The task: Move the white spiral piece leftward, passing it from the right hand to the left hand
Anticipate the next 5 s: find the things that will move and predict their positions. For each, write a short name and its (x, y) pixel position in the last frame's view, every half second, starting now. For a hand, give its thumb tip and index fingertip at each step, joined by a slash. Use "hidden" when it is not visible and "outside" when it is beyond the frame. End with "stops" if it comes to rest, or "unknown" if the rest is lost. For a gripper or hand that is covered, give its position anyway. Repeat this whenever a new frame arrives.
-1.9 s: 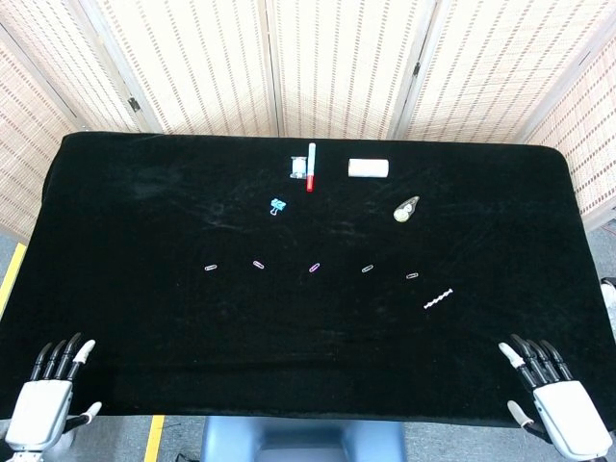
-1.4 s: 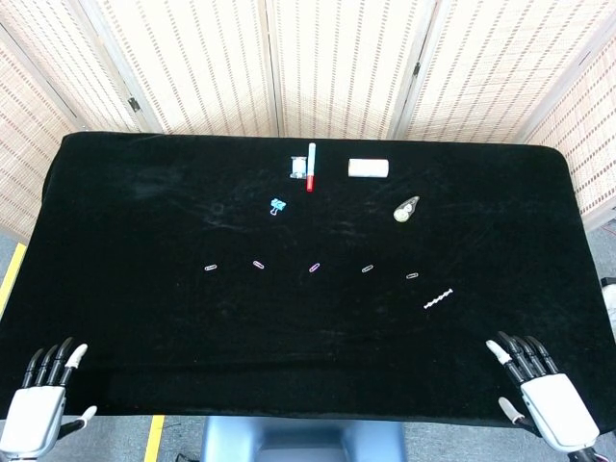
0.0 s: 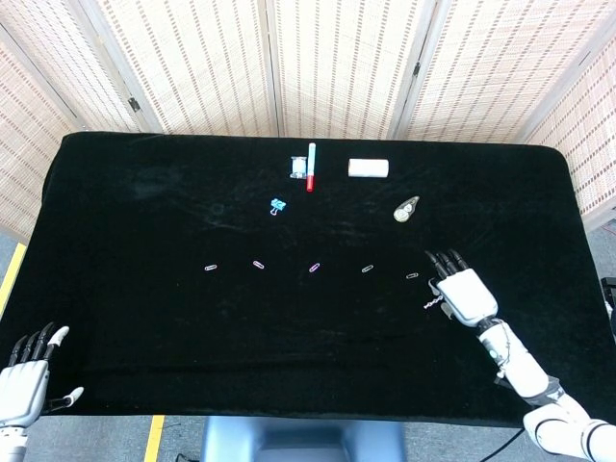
white spiral piece: (438, 298) (438, 298) (441, 301) (438, 286) (406, 281) (386, 281) (345, 281) (313, 278) (301, 281) (292, 312) (274, 311)
left robot hand: (82, 389)/(67, 328) (80, 389)/(64, 328) (76, 388)/(60, 327) (76, 386)/(59, 325) (71, 385)/(52, 325) (68, 385)/(47, 325) (62, 385)/(39, 326) (52, 385)/(25, 326) (43, 384)/(13, 326) (43, 385)/(13, 326) (39, 387)/(6, 328)
right robot hand: (443, 305)/(436, 294) (435, 309)/(429, 298) (434, 309)/(432, 302) (429, 294)/(430, 287) (398, 289)/(398, 283) (377, 289)/(378, 283) (337, 289)/(339, 283) (305, 286)/(306, 280) (294, 288)/(294, 282) (284, 319)/(283, 313) (275, 324)/(246, 295)

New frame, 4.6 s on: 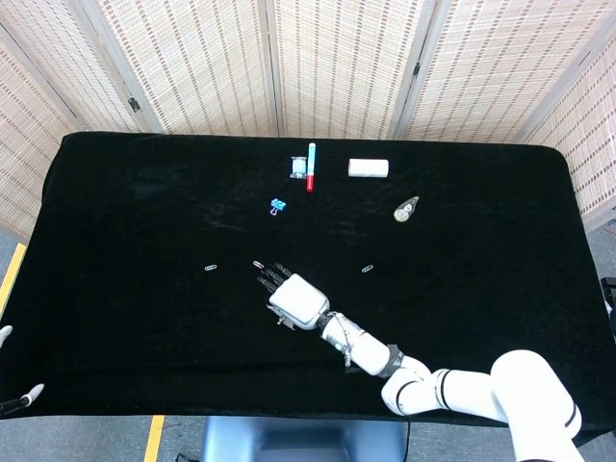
white spiral piece: (290, 314) (269, 310) (269, 310) (269, 310) (269, 310) (269, 310) (269, 310) (269, 309) (268, 308) (265, 309) (263, 307)
left robot hand: (42, 385)/(11, 327) (38, 387)/(5, 328) (65, 382)/(41, 321) (152, 364)/(145, 303) (213, 349)/(207, 315) (250, 333)/(246, 314) (264, 323)/(262, 308) (266, 318)/(264, 306) (263, 314)/(261, 305) (259, 314)/(258, 306) (257, 311)/(256, 304)
right robot hand: (282, 320)/(281, 315) (273, 324)/(238, 290) (343, 309)/(312, 261) (528, 349)/(545, 293) (555, 357)/(583, 299) (577, 358)/(609, 300) (588, 354)/(614, 297) (591, 349)/(614, 293) (591, 345)/(614, 289) (589, 344)/(614, 287) (587, 343)/(614, 286)

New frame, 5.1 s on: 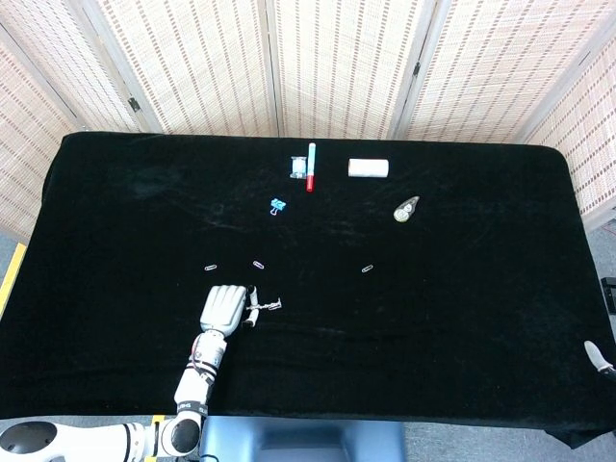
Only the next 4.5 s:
white spiral piece: (263, 306) (258, 301) (237, 283) (214, 266) (206, 263) (207, 265) (214, 294) (221, 315) stops
silver paper clip: (278, 303) (274, 298) (253, 280) (230, 263) (220, 260) (222, 261) (230, 290) (238, 311) stops
purple paper clip: (274, 306) (270, 302) (250, 283) (227, 266) (218, 262) (219, 263) (227, 293) (235, 315) stops
pink paper clip: (211, 268) (211, 268) (211, 268) (211, 268) (211, 267) (214, 265) (222, 293) (230, 313) stops
left robot hand: (256, 310)/(255, 303) (252, 305)/(250, 298) (231, 287)/(229, 280) (208, 271)/(206, 264) (200, 267)/(197, 261) (202, 269)/(199, 262) (208, 298)/(206, 291) (215, 319)/(213, 312) (213, 333)/(206, 282) (126, 351)/(107, 288)
right robot hand: (586, 343)/(614, 286) (587, 342)/(614, 285) (583, 340)/(614, 282) (580, 338)/(613, 279) (577, 336)/(610, 277) (575, 336)/(608, 276) (570, 339)/(601, 280) (567, 345)/(597, 284) (564, 346)/(592, 286) (546, 353)/(562, 292)

